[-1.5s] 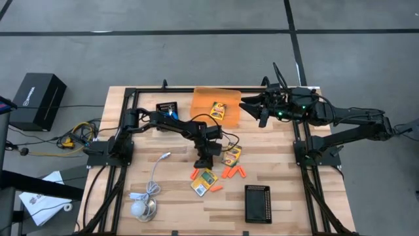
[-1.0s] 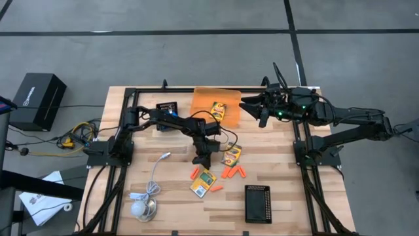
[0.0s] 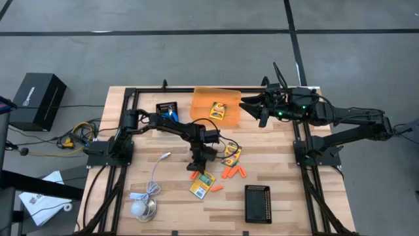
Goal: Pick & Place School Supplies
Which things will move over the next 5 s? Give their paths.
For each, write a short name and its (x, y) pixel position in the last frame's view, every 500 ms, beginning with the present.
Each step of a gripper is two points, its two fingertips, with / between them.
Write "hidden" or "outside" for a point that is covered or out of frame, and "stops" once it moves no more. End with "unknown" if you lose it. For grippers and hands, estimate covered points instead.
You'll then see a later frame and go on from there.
yellow crayon box: (202, 184) (209, 159) (215, 134) (221, 108) stops
orange eraser: (217, 188) (220, 187) (223, 187) stops
robot's left gripper: (204, 173)/(203, 174) (209, 171)/(208, 171) (218, 141)/(218, 141) (213, 103)/(213, 103) (213, 105)/(213, 105) (213, 99)/(214, 101) (217, 108)/(217, 111) (226, 147)/(227, 150) (228, 149)/(229, 151) stops
robot's right gripper: (239, 104)/(241, 99) (239, 102)/(241, 98) (241, 93)/(243, 88) (243, 87)/(244, 82) (243, 87)/(245, 82) (243, 87)/(245, 82) (241, 93)/(243, 88) (246, 120)/(250, 116) (244, 124)/(248, 120) (238, 111)/(241, 108) (241, 104)/(244, 101)

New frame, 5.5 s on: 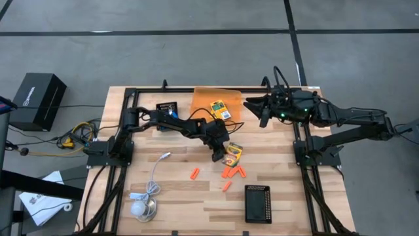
robot's left gripper: (228, 153)/(228, 153) (227, 153)/(227, 153) (226, 156)/(226, 156) (220, 157)/(220, 157) (221, 155)/(221, 155) (220, 152)/(220, 152) (218, 149)/(218, 149) (220, 131)/(221, 132) (208, 111)/(209, 115) (199, 115)/(199, 119) (199, 117)/(199, 121)
robot's right gripper: (244, 103)/(246, 99) (244, 103)/(246, 99) (244, 103)/(246, 99) (244, 103)/(246, 99) (243, 104)/(246, 100) (244, 110)/(247, 106) (246, 120)/(249, 116) (251, 134)/(256, 129) (237, 147)/(241, 142) (230, 147)/(234, 142) (237, 149)/(241, 144)

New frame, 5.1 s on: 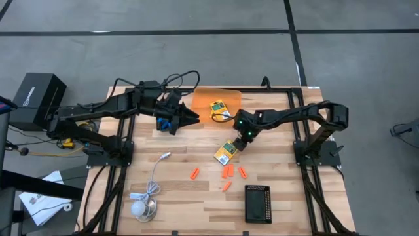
yellow crayon box: (226, 152) (226, 152) (226, 152) (225, 153) (224, 154) (216, 142) (214, 126) (215, 107) (212, 99) (207, 105) (207, 105)
robot's left gripper: (199, 117)/(199, 121) (199, 117)/(199, 121) (198, 117)/(198, 121) (198, 119)/(198, 123) (198, 119)/(198, 123) (198, 119)/(198, 123) (198, 118)/(198, 122) (198, 117)/(199, 121) (198, 116)/(199, 120) (199, 116)/(199, 120) (210, 136)/(210, 141)
robot's right gripper: (235, 148)/(238, 145) (231, 147)/(234, 144) (233, 149)/(237, 146) (230, 149)/(234, 147) (232, 149)/(232, 149) (222, 144)/(222, 144) (205, 121)/(205, 121) (211, 99)/(211, 99) (216, 95)/(216, 95) (211, 97)/(215, 95) (225, 89)/(225, 86)

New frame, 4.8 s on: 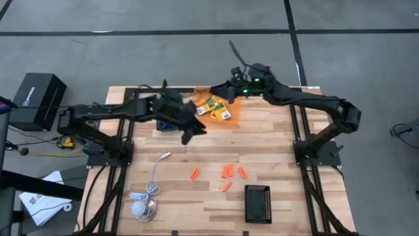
robot's left gripper: (205, 128)/(206, 133) (210, 131)/(212, 136) (165, 122)/(169, 127) (153, 129)/(157, 134) (154, 136)/(157, 140) (155, 137)/(158, 141) (156, 137)/(159, 142) stops
robot's right gripper: (210, 90)/(211, 88) (249, 108)/(249, 103) (238, 140)/(237, 132) (225, 176)/(221, 169) (229, 185)/(225, 179) (228, 187)/(224, 181) (230, 189)/(227, 183) (227, 190)/(225, 185) (227, 190)/(224, 185) (225, 185)/(224, 184) (216, 182)/(216, 181)

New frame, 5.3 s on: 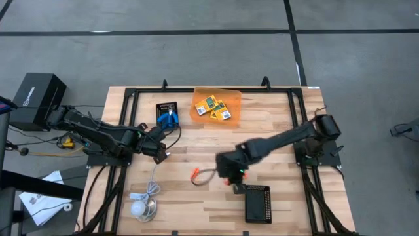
orange eraser: (228, 180) (244, 191) (250, 195) (253, 200) (255, 205) stops
robot's left gripper: (159, 139)/(162, 143) (160, 139)/(163, 143) (160, 139)/(164, 143) (165, 140)/(168, 144) (192, 140)/(194, 144) (192, 130)/(191, 135) (160, 114)/(157, 120) (164, 134)/(160, 141) (163, 144)/(158, 151) (169, 139)/(167, 144) (173, 134)/(173, 141)
robot's right gripper: (230, 185)/(230, 184) (250, 197)/(250, 196) (252, 199)/(252, 196) (249, 207)/(250, 197) (210, 149)/(211, 144) (197, 129)/(197, 125) (198, 118)/(198, 113) (199, 104)/(199, 100) (199, 113)/(199, 109) (199, 120)/(199, 115) (202, 126)/(201, 121)

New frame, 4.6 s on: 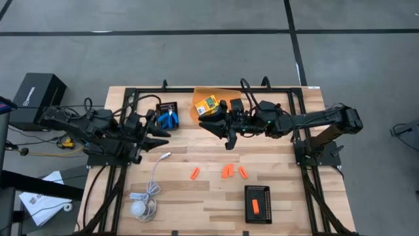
robot's left gripper: (170, 136)/(168, 142) (174, 137)/(174, 144) (179, 151)/(179, 156) (179, 155)/(178, 161) (179, 155)/(178, 160) (179, 156)/(177, 161) (179, 156)/(177, 161) (181, 158)/(179, 164) (189, 166)/(188, 170) (192, 172)/(192, 172) (194, 173)/(194, 173)
robot's right gripper: (199, 122)/(199, 118) (204, 125)/(203, 119) (206, 116)/(206, 111) (206, 108)/(206, 104) (207, 101)/(207, 97) (208, 98)/(208, 94) (208, 100)/(208, 95) (207, 103)/(208, 99) (207, 109)/(208, 104) stops

